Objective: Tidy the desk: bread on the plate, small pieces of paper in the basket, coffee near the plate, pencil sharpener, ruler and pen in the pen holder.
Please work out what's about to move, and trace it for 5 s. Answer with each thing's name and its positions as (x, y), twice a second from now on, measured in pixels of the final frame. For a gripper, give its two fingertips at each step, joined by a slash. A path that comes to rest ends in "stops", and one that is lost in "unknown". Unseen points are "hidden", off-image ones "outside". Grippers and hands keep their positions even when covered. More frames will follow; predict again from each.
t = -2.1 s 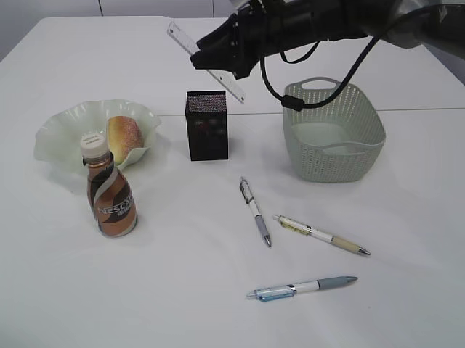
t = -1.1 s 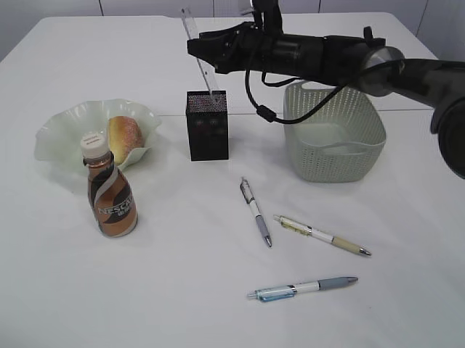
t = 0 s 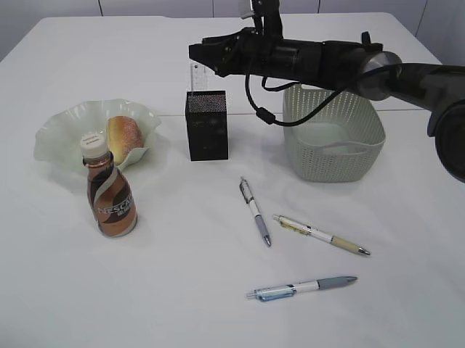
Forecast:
white pen with grey grip: (255, 211) (255, 211) (255, 211) (255, 211) (255, 211) (255, 211) (255, 211) (255, 211) (253, 199) (247, 163) (253, 115)
robot's right gripper: (198, 49)/(208, 44) (214, 46)/(227, 48) (225, 66)/(241, 70) (265, 24)/(286, 27) (262, 112)/(285, 109) (249, 168)/(270, 165) (239, 183)/(258, 180) (241, 197)/(259, 194) (245, 196)/(252, 195) (235, 163)/(240, 163) (251, 93)/(256, 94)

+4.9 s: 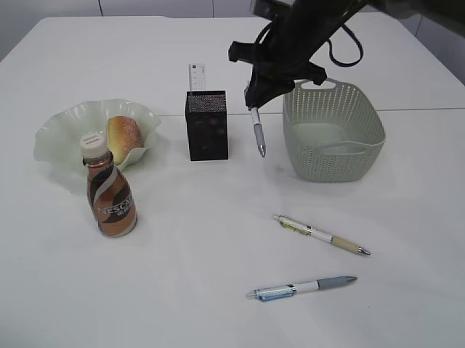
white pen with grey grip: (256, 120) (238, 92) (227, 63) (226, 46) (218, 55) (214, 86) (208, 119) stops
robot's right gripper: (252, 100)/(257, 102) (232, 67)/(236, 68) (230, 36)/(233, 37) (228, 24)/(232, 25) (221, 35)/(224, 36) (217, 55)/(222, 56) (211, 51)/(225, 54) (233, 59)/(250, 63) (260, 48)/(282, 46) (260, 78)/(282, 73) (290, 180)/(310, 170)

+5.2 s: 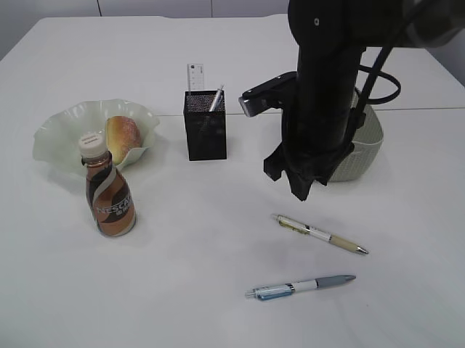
white pen with beige grip: (322, 235) (322, 235) (322, 235) (322, 235) (322, 236) (322, 236) (316, 240) (310, 244) (278, 192) (246, 119) (231, 91)
robot's right gripper: (302, 193)/(320, 181) (298, 209)/(313, 196) (290, 219)/(302, 205) (293, 229)/(305, 215) (293, 229)/(305, 216) (291, 237)/(304, 224) (292, 235)/(299, 229) (292, 234)/(297, 229) (252, 180)/(258, 176) (240, 98)/(246, 99) (216, 40)/(223, 42)

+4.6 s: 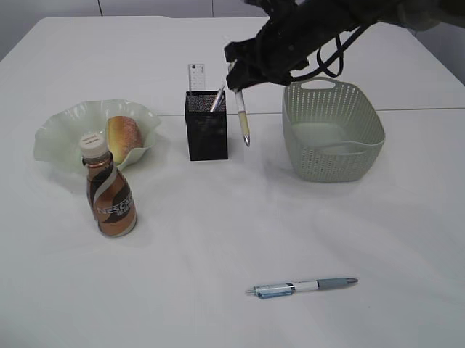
white pen with beige grip: (240, 104) (229, 88) (218, 71) (210, 67) (207, 92) (206, 116) stops
robot's right gripper: (232, 79)/(239, 79) (216, 40)/(222, 41) (214, 36)/(220, 38) (216, 50)/(221, 52) (206, 55)/(217, 58) (207, 51)/(221, 55) (238, 73)/(256, 74) (299, 118)/(318, 112) (308, 226)/(314, 205) (290, 259)/(284, 235) (289, 274)/(284, 250)

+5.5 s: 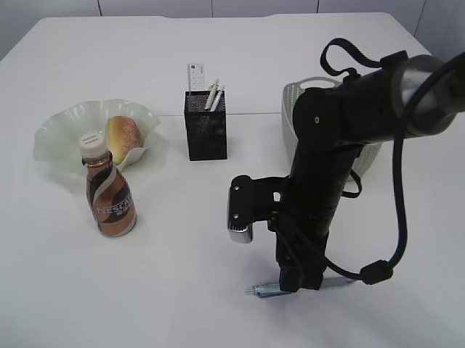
blue and white pen: (302, 287) (302, 287) (302, 287) (302, 286) (303, 286) (298, 285) (286, 278) (262, 240) (237, 186) (226, 125) (216, 69)
robot's right gripper: (288, 286)/(284, 263) (285, 293)/(281, 270) (285, 298)/(281, 275) (287, 295)/(284, 280) (289, 290)/(287, 283) (285, 293)/(284, 287) (270, 279)/(270, 274) (256, 266)/(257, 261) (223, 163)/(225, 160) (218, 68)/(221, 66) (214, 56)/(217, 54)

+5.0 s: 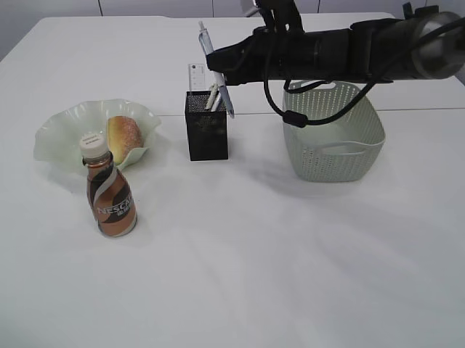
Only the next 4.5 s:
blue and white pen: (217, 70) (212, 62) (209, 61) (209, 67) (206, 64) (205, 94) (201, 121) stops
robot's left gripper: outside outside outside outside outside outside outside outside outside/(0, 213) outside
robot's right gripper: (215, 58)/(218, 56) (211, 52)/(214, 50) (209, 48)/(212, 46) (208, 53)/(211, 51) (206, 51)/(209, 50) (203, 71)/(213, 66) (209, 67)/(222, 65) (250, 84)/(266, 84) (305, 98)/(326, 97) (355, 135)/(378, 133)

